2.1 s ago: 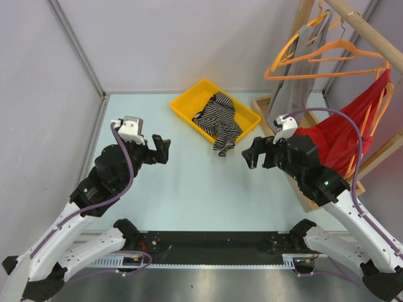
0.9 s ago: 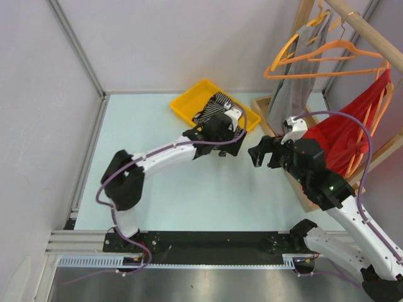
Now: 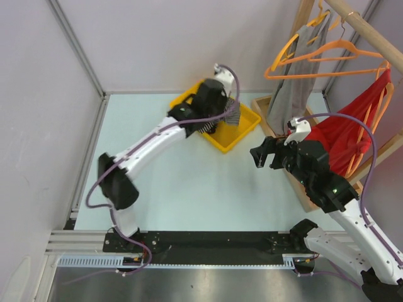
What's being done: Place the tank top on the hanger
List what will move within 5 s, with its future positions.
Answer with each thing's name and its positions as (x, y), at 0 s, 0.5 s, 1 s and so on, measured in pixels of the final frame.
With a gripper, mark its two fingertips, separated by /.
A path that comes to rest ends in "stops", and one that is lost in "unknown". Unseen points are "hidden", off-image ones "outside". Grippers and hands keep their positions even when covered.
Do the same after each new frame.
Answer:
black and white striped tank top: (219, 113) (206, 120) (191, 174) (188, 186) stops
orange hanger with metal hook: (331, 60) (331, 60) (331, 60) (331, 60) (331, 60) (331, 60) (331, 60) (332, 60) (335, 56) (336, 52) (339, 52)
robot's left gripper: (221, 104)/(221, 104) (139, 92)/(141, 92) (135, 151)/(160, 152) (156, 133)/(179, 140) (155, 130)/(178, 138) (150, 131)/(173, 137) stops
robot's right gripper: (251, 150)/(273, 147) (252, 150)/(274, 147) (249, 152)/(270, 149) (260, 128)/(283, 124) (291, 65)/(314, 76) (308, 56)/(327, 71) (307, 47)/(322, 60) (310, 39)/(324, 52) (312, 38)/(324, 51) (314, 47)/(316, 49) (310, 49)/(312, 50)

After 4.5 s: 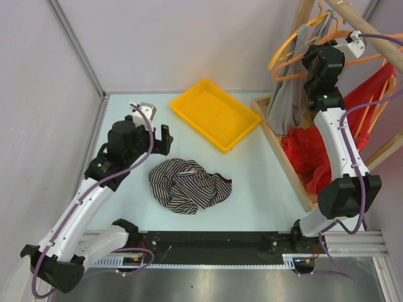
black and white striped tank top: (188, 186) (188, 186) (188, 186) (188, 186) (188, 186) (188, 186) (188, 186) (188, 186) (188, 186) (188, 180) (186, 161)
orange hanger with metal hook: (337, 52) (339, 52) (340, 53) (337, 54) (331, 51) (317, 68) (300, 103) (274, 142) (255, 168) (250, 170) (251, 163)
robot's left gripper: (149, 131)/(172, 137) (149, 131)/(172, 138) (149, 132)/(172, 138) (149, 132)/(172, 138) (149, 132)/(172, 138) (149, 132)/(172, 138) (151, 133)/(174, 140) (170, 145)/(191, 155) (170, 172)/(190, 177) (184, 168)/(184, 168) (185, 93)/(185, 93)
robot's right gripper: (314, 47)/(316, 48) (311, 48)/(312, 50) (319, 48)/(320, 50) (317, 53)/(318, 54) (300, 53)/(301, 54) (299, 63)/(301, 64) (276, 111)/(278, 112) (257, 151)/(259, 151) (247, 178)/(248, 177) (242, 181)/(243, 181) (245, 171)/(246, 171)

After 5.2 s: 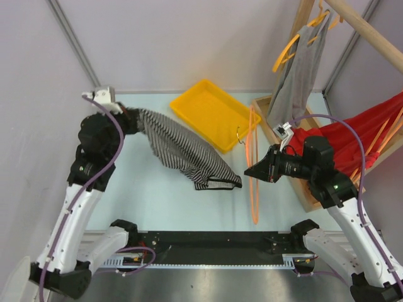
black and white striped tank top: (185, 152) (172, 168) (172, 168) (172, 168) (172, 168) (172, 168) (164, 165) (156, 149) (190, 134) (199, 165) (198, 165)
orange hanger with metal hook: (252, 160) (253, 160) (260, 156) (262, 157) (263, 159) (263, 162) (253, 170) (237, 177) (242, 167) (244, 166) (241, 170)
robot's left gripper: (138, 109)/(138, 109) (124, 145)/(148, 141) (207, 178)/(226, 185) (225, 189)/(243, 193) (227, 184)/(245, 186) (232, 172)/(234, 172) (199, 146)/(199, 146) (164, 92)/(164, 92) (196, 73)/(196, 73) (161, 152)/(161, 152) (150, 171)/(167, 166)
robot's right gripper: (245, 171)/(246, 171) (246, 170)/(247, 169) (256, 162)/(257, 161) (256, 164)/(257, 163) (257, 167)/(258, 166) (257, 169)/(258, 168) (254, 173)/(255, 173) (235, 188)/(235, 187) (242, 180)/(242, 179) (241, 175)/(242, 174) (237, 180)/(238, 179)

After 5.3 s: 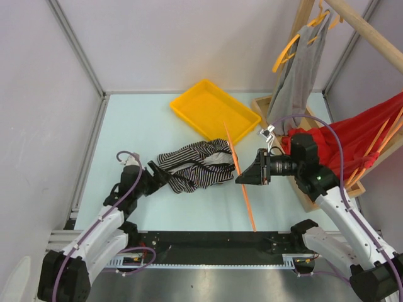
black and white striped tank top: (198, 165) (198, 165) (198, 165) (194, 161) (192, 160) (192, 162) (191, 164) stops
orange hanger with metal hook: (239, 173) (239, 174) (239, 174) (226, 186) (217, 190) (215, 187) (212, 194) (205, 202) (200, 201) (200, 191) (199, 186)
robot's left gripper: (158, 183)/(171, 175) (160, 182)/(169, 173) (159, 181)/(163, 178) (161, 143)/(161, 143) (170, 122)/(170, 122) (169, 134)/(169, 134) (169, 136)/(169, 136) (164, 142)/(164, 142) (171, 155)/(171, 155) (172, 157)/(172, 157) (177, 154)/(177, 154)
robot's right gripper: (236, 180)/(236, 180) (236, 181)/(236, 181) (235, 182)/(236, 181) (231, 194)/(231, 193) (225, 208)/(224, 206) (222, 205)/(222, 203) (219, 207)/(218, 206) (212, 220)/(211, 218) (206, 215)/(205, 214) (211, 197)/(210, 196) (207, 199)/(206, 198)

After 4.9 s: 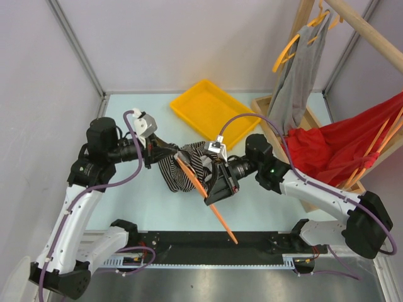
black and white striped tank top: (189, 166) (189, 166) (191, 166) (189, 167) (188, 171) (187, 175) (188, 180) stops
orange hanger with metal hook: (199, 187) (198, 182) (200, 184) (200, 189) (194, 201) (193, 206) (191, 200) (181, 181) (167, 159) stops
robot's left gripper: (177, 150)/(177, 150) (185, 159)/(185, 159) (176, 142)/(186, 166) (171, 147)/(180, 176) (185, 165)/(183, 194) (190, 182)/(187, 194) (188, 194)/(188, 194) (183, 172)/(183, 173) (166, 150)/(166, 150) stops
robot's right gripper: (205, 202)/(204, 201) (206, 198)/(205, 197) (207, 198)/(206, 197) (209, 203)/(207, 203) (205, 212)/(204, 212) (206, 213)/(205, 212) (214, 199)/(206, 197) (218, 141)/(217, 138) (213, 160)/(228, 156) (187, 195)/(197, 189) (181, 208)/(188, 200)

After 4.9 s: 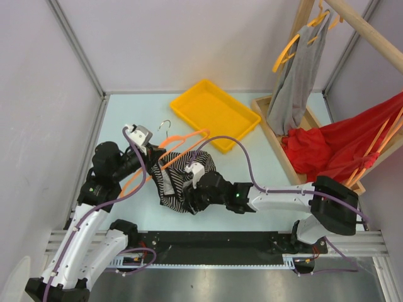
black and white striped tank top: (186, 181) (186, 181) (186, 180) (188, 177) (192, 173) (193, 172) (191, 172) (188, 174) (187, 175) (189, 176) (190, 180)
orange hanger with metal hook: (166, 158) (165, 158) (164, 157) (171, 159) (173, 160) (174, 159) (174, 159) (174, 159) (174, 159) (176, 162) (182, 174)
robot's left gripper: (165, 148)/(165, 149) (164, 148)/(164, 149) (162, 149)/(162, 149) (165, 152)/(165, 153) (169, 154)/(169, 154) (169, 154)/(169, 154) (169, 154)/(169, 154) (169, 154)/(169, 154) (169, 154)/(169, 154) (171, 156)/(171, 156) (180, 170)/(180, 170)
robot's right gripper: (182, 207)/(191, 199) (183, 207)/(186, 204) (201, 175)/(201, 175) (225, 154)/(225, 154) (235, 129)/(235, 129) (237, 132)/(237, 132) (227, 136)/(227, 136) (203, 142)/(203, 142) (203, 148)/(203, 148) (208, 160)/(222, 149) (220, 173)/(230, 153)

